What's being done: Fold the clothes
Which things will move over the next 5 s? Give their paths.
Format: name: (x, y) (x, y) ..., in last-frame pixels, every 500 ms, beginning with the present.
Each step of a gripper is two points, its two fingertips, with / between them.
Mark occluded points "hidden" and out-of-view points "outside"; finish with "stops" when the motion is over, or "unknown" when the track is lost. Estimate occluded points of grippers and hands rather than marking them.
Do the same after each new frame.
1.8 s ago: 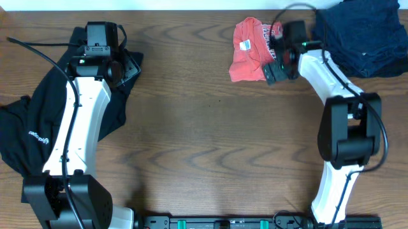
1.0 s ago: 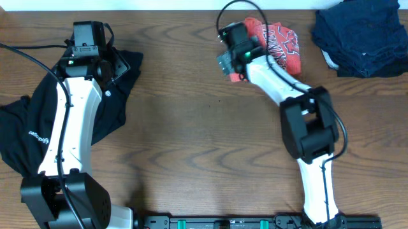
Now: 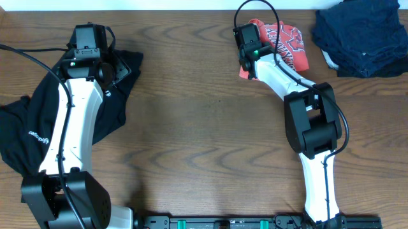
red printed T-shirt: (273, 49) (265, 56) (270, 50) (263, 59) (263, 62) (264, 62) (267, 61) (269, 60) (280, 40) (307, 24) (343, 20)
robot's left gripper: (102, 81)/(121, 67) (102, 81)/(122, 67) (102, 81)/(122, 67) (102, 82)/(122, 68) (102, 83)/(122, 69) (102, 83)/(122, 69) (102, 84)/(122, 70) (103, 84)/(122, 70) (103, 86)/(122, 72) (105, 92)/(124, 78) (105, 89)/(124, 75)
robot's right gripper: (260, 54)/(260, 54) (265, 34)/(266, 34) (291, 14)/(291, 14) (269, 45)/(277, 42) (239, 67)/(256, 58) (229, 65)/(251, 55) (231, 69)/(253, 60) (250, 62)/(251, 61) (268, 30)/(269, 30) outside outside

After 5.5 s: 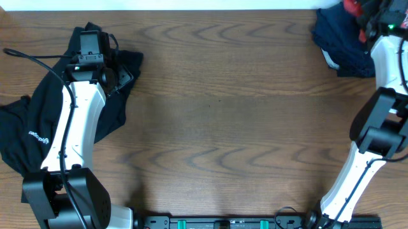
red printed T-shirt: (379, 16) (386, 19) (367, 22) (355, 29) (351, 31) (351, 31) (353, 31) stops
robot's right gripper: (377, 7)/(378, 7) (311, 28)/(338, 10) (288, 3)/outside (333, 9)/outside (342, 27)/(373, 18) (341, 29)/(371, 24) outside (335, 38)/(377, 44) (327, 46)/(367, 48) (291, 109)/(324, 104) (285, 133)/(317, 128)

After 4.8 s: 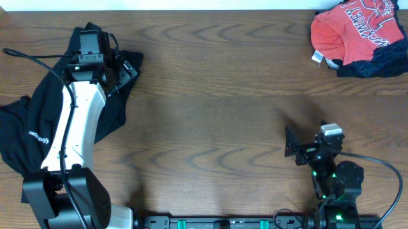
robot's left gripper: (101, 89)/(127, 70) (101, 89)/(127, 70) (101, 89)/(127, 70) (101, 90)/(127, 70) (102, 85)/(129, 67) (95, 66)/(134, 66) (108, 115)/(144, 117) (110, 128)/(144, 128) stops

